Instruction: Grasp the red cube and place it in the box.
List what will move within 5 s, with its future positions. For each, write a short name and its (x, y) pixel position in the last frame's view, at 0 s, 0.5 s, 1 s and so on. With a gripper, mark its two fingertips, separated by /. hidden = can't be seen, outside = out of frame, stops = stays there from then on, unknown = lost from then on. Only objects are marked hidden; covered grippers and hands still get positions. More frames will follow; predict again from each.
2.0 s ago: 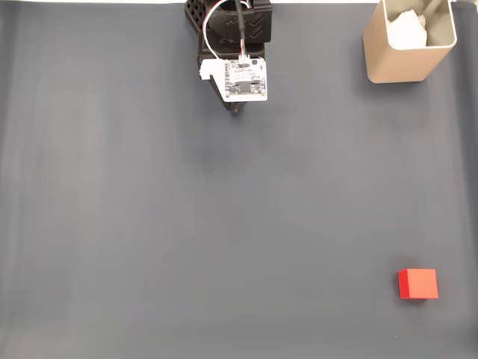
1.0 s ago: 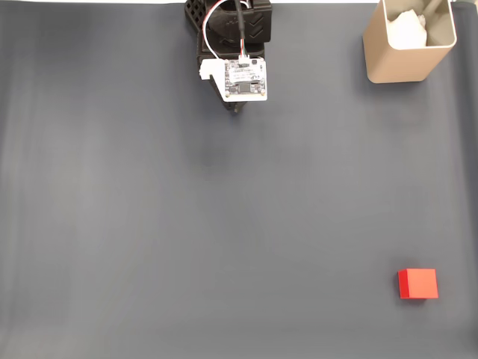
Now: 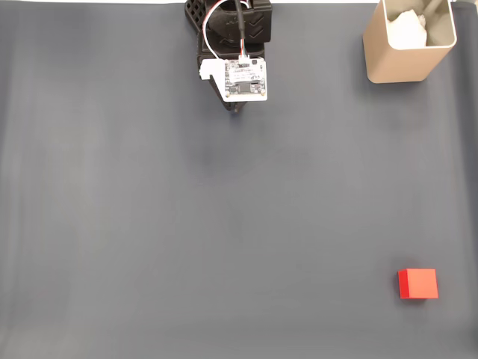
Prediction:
black robot gripper: (229, 110)/(236, 113) (229, 110)/(236, 113) (229, 111)/(236, 115) (227, 135)/(235, 138) (239, 139)/(247, 139) (263, 141)/(273, 141) (306, 154)/(317, 152) (356, 179)/(366, 176) (400, 205)/(410, 201) (405, 229)/(422, 223) (410, 254)/(439, 242)

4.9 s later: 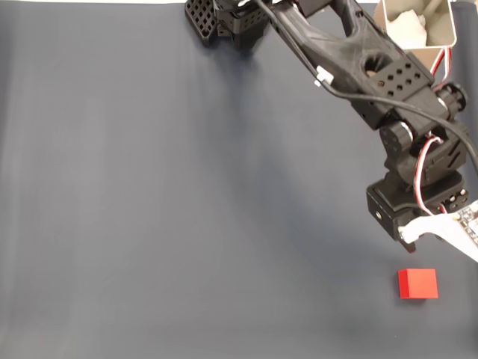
red cube: (418, 283) (418, 283) (418, 283) (418, 283) (418, 283) (419, 283) (426, 281) (433, 277) stops
black robot gripper: (411, 251)/(439, 239) (406, 264)/(438, 250) (400, 277)/(438, 261) (395, 290)/(437, 272) (398, 292)/(439, 274) (404, 293)/(445, 274) (414, 289)/(455, 269) (424, 286)/(462, 264) (427, 286)/(464, 263) (426, 285)/(460, 264) (425, 285)/(455, 266)

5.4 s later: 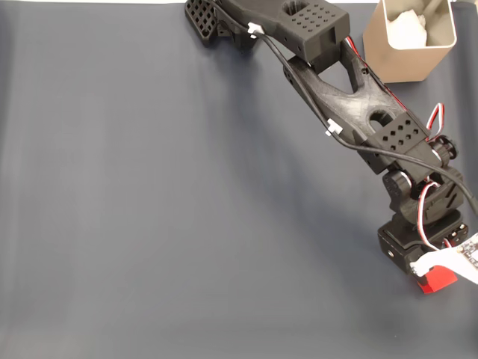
red cube: (435, 275) (435, 275) (434, 275) (433, 231) (432, 187) (433, 140) (441, 84) (440, 40) (431, 21) (421, 2) (424, 2)
black robot gripper: (424, 284)/(450, 267) (423, 283)/(447, 267) (421, 281)/(443, 267) (420, 238)/(444, 222) (420, 195)/(446, 176) (421, 148)/(448, 128) (432, 92)/(451, 69) (435, 48)/(448, 26) (428, 25)/(438, 13) (421, 2)/(429, 0) (424, 1)/(431, 0)

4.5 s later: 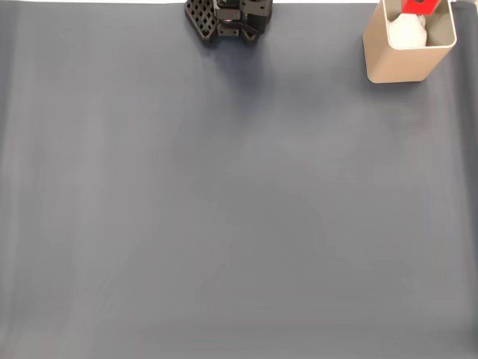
red cube: (421, 2) (424, 2) (428, 1) (429, 1) (408, 29) (403, 36) (403, 36) (403, 36) (403, 36) hidden hidden
black robot gripper: (421, 2)/(429, 0) (424, 1)/(431, 0) (428, 0)/(434, 0) (429, 0)/(435, 0) outside outside outside outside (419, 39)/(425, 28) (384, 108)/(391, 100) (291, 145)/(300, 142)

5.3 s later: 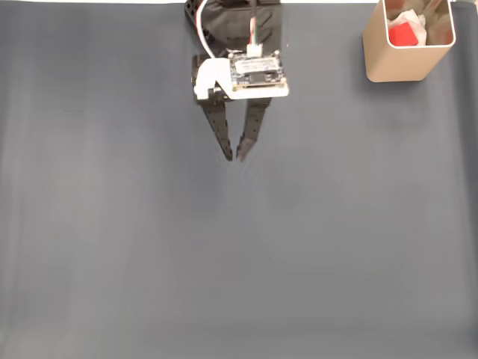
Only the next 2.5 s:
black robot gripper: (230, 160)/(240, 161) (222, 147)/(232, 147) (223, 144)/(232, 146) (225, 141)/(233, 142) (226, 114)/(234, 117) (228, 109)/(235, 112)

